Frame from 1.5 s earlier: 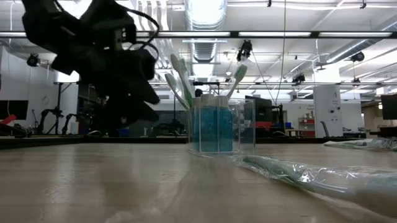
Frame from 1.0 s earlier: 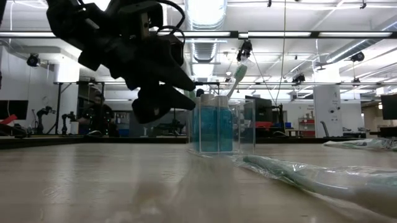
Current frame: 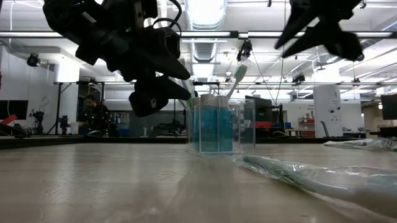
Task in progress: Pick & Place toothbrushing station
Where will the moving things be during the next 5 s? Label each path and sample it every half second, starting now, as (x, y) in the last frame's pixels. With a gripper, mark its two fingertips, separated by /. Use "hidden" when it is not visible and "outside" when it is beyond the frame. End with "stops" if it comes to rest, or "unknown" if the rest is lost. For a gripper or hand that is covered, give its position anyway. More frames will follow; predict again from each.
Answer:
clear plastic holder: (221, 127) (221, 127) (220, 127) (219, 127) (211, 128) stops
blue mouthwash bottle: (208, 123) (207, 123) (206, 123) (205, 123) (199, 123) stops
blue mouthwash bottle: (223, 124) (222, 124) (222, 124) (221, 124) (214, 124) stops
robot's left gripper: (188, 92)/(188, 74) (186, 94)/(186, 77) (188, 97)/(189, 81) (188, 98)/(189, 83) (187, 98)/(188, 82) (190, 94)/(191, 77) (186, 97)/(187, 81) (186, 70)/(185, 50) (168, 31)/(166, 13) (156, 16)/outside (147, 58)/(150, 49)
robot's right gripper: (276, 49)/(281, 56) (274, 66)/(278, 74) (267, 89)/(272, 98) (240, 103)/(245, 112) (226, 91)/(231, 101) (228, 93)/(233, 102) (246, 92)/(251, 101) (242, 99)/(248, 108) (228, 78)/(233, 88) (219, 50)/(223, 60) (244, 42)/(247, 51)

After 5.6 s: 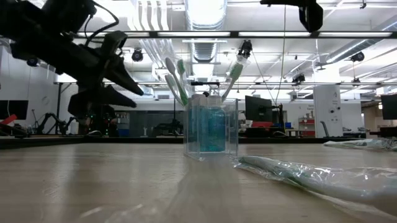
clear plastic holder: (211, 129) (211, 129) (219, 129) (228, 128) (235, 128) (237, 128) (240, 129) stops
blue mouthwash bottle: (198, 123) (198, 123) (209, 123) (219, 123) (228, 123) (231, 123) (234, 123) stops
blue mouthwash bottle: (215, 124) (215, 124) (226, 123) (237, 123) (247, 123) (250, 123) (253, 123) stops
wrapped green toothbrush: (220, 105) (220, 105) (234, 104) (249, 102) (261, 101) (265, 101) (269, 100) stops
wrapped green toothbrush: (187, 103) (187, 103) (202, 102) (218, 101) (231, 100) (236, 98) (241, 97) (245, 95) stops
wrapped green toothbrush: (189, 111) (189, 111) (203, 111) (217, 111) (229, 111) (234, 111) (238, 111) stops
robot's left gripper: (136, 101)/(142, 91) (150, 120)/(158, 111) (176, 125)/(183, 114) (204, 123)/(210, 111) (219, 120)/(224, 106) (226, 109)/(230, 94) (228, 103)/(230, 88) (225, 103)/(228, 89) (210, 73)/(212, 60) outside (136, 10)/outside
robot's right gripper: outside/(260, 2) outside/(258, 6) outside/(257, 7) outside/(258, 7) outside/(258, 7) outside/(258, 7) outside/(258, 7) outside/(260, 7) outside outside outside

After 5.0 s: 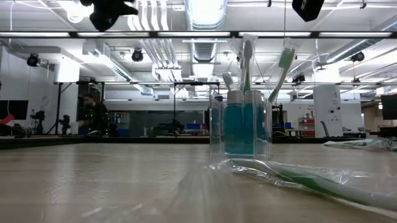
robot's left gripper: (136, 10)/outside (131, 11)/outside (116, 6)/outside (108, 12)/(102, 3) (102, 39)/(95, 30) (92, 64)/(85, 56) (89, 70)/(82, 63) stops
robot's right gripper: outside outside outside outside outside outside outside/(382, 4) (382, 8)/(389, 23) outside outside outside

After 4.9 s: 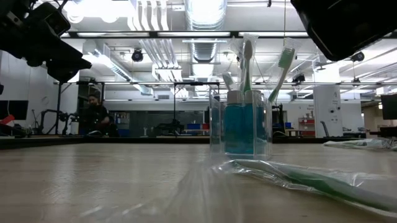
wrapped green toothbrush: (321, 183) (320, 183) (316, 177) (323, 148) (329, 69) (299, 9) (277, 5) (266, 5) (259, 7) (267, 19) (265, 40)

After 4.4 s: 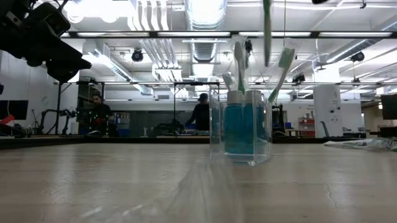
wrapped green toothbrush: (267, 15) (265, 36) (263, 56) (261, 76) (254, 94) (254, 95) (254, 95) (255, 95) (255, 95) (258, 95) (261, 95)
robot's right gripper: outside outside outside (261, 21)/(261, 21) (254, 54)/(254, 54) (254, 53)/(254, 53) (259, 56)/(259, 56) (257, 51)/(257, 51) (255, 48)/(259, 57) (252, 39)/(257, 51) (269, 37)/(276, 49)

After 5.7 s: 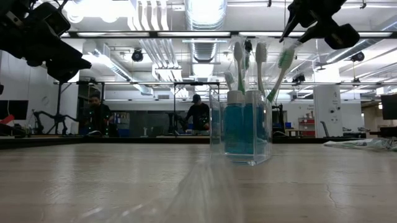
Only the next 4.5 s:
robot's right gripper: (281, 42)/(288, 49) (287, 52)/(294, 57) (334, 75)/(344, 77) (364, 91)/(377, 91) (374, 113)/(388, 111) (374, 122)/(387, 119) (373, 137)/(386, 135) (373, 140)/(386, 137) (374, 141)/(387, 139) (384, 147)/(387, 146)

